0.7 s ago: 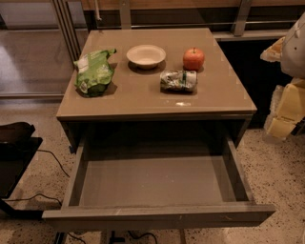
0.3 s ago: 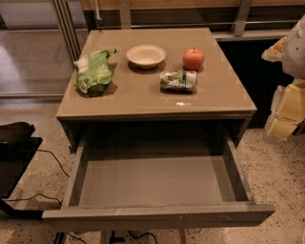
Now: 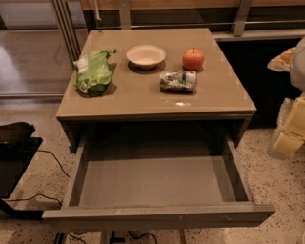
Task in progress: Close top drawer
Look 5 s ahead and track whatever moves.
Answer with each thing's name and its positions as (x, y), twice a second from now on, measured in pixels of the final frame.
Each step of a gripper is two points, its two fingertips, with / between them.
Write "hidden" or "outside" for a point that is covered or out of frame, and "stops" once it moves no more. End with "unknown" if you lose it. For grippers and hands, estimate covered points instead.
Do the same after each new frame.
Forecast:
robot gripper with yellow fingers: (268, 66)/(273, 155) (267, 102)/(266, 185) (262, 128)/(260, 191) (254, 149)/(254, 184) (246, 171)/(248, 178) (224, 197)/(224, 203) (208, 217)/(209, 224) (201, 228)/(203, 235) (200, 228)/(201, 235) (199, 225)/(200, 237) (197, 217)/(198, 241)

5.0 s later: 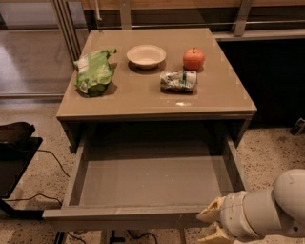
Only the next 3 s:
grey wooden drawer: (157, 178) (157, 168) (156, 158) (156, 149) (155, 145) stops
robot gripper with yellow fingers: (197, 217)/(198, 241) (194, 201)/(195, 217) (190, 186)/(191, 194) (189, 173)/(189, 176) (190, 170)/(190, 173) (190, 168)/(189, 176) (191, 163)/(187, 185)

